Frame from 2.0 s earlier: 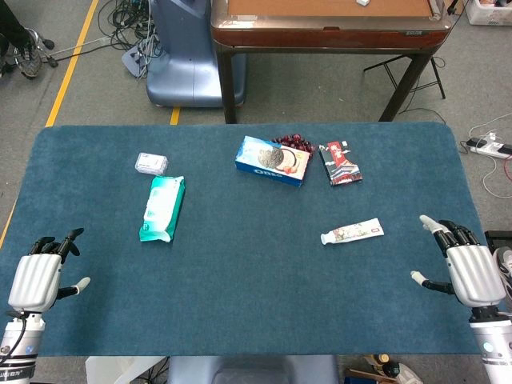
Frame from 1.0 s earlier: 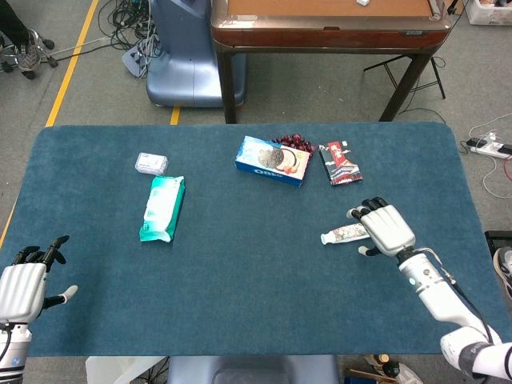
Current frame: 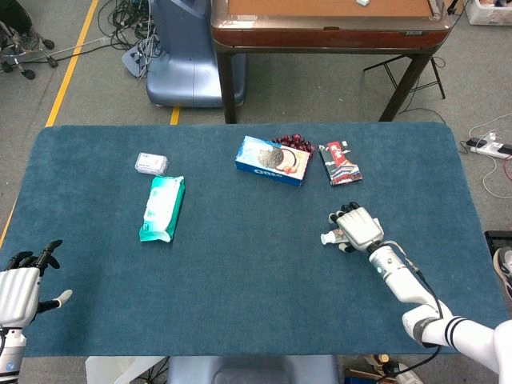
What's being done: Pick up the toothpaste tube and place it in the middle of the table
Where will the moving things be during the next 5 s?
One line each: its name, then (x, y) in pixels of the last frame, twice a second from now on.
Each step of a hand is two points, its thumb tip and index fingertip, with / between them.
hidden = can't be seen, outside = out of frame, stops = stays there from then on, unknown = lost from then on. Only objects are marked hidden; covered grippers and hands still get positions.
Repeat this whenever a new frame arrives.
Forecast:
white toothpaste tube: (353, 232) (353, 231) (355, 232) (343, 235) (317, 237) (291, 240) (276, 243) (265, 245) (261, 247) (258, 248) (255, 251)
left robot hand: (71, 291)/(62, 241) (72, 291)/(63, 242) (74, 291)/(65, 242) (80, 286)/(76, 237) (102, 276)/(112, 229) (136, 273)/(161, 232) (166, 280)/(202, 245) (183, 286)/(224, 254) (188, 289)/(229, 259) (186, 293)/(227, 263) (182, 296)/(225, 267)
right robot hand: (340, 246)/(330, 220) (339, 243)/(331, 223) (342, 242)/(335, 224) (328, 242)/(322, 226) (304, 243)/(296, 227) (280, 249)/(268, 234) (265, 253)/(253, 241) (254, 257)/(241, 245) (248, 259)/(235, 247) (245, 261)/(232, 249) (241, 264)/(228, 252)

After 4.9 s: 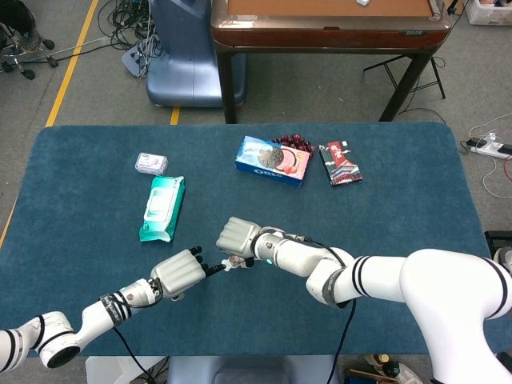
white toothpaste tube: (255, 250) (254, 252) (254, 253) (253, 253) (252, 255) (251, 255) (251, 254) (263, 249) (283, 248) (272, 244) (258, 246)
left robot hand: (182, 295)/(225, 266) (182, 297)/(225, 269) (184, 298)/(226, 270) (185, 297)/(226, 270) (183, 296)/(220, 271) (181, 296)/(217, 271) (178, 293)/(214, 266) (163, 286)/(198, 249) (145, 285)/(175, 243) (134, 283)/(161, 238) (113, 278)/(125, 228)
right robot hand: (242, 263)/(229, 252) (240, 266)/(226, 254) (239, 267)/(226, 254) (238, 268)/(224, 255) (236, 269)/(222, 256) (234, 269)/(221, 256) (234, 266)/(221, 251) (251, 257)/(241, 239) (273, 260)/(264, 241) (285, 259)/(263, 225) (325, 249)/(304, 199)

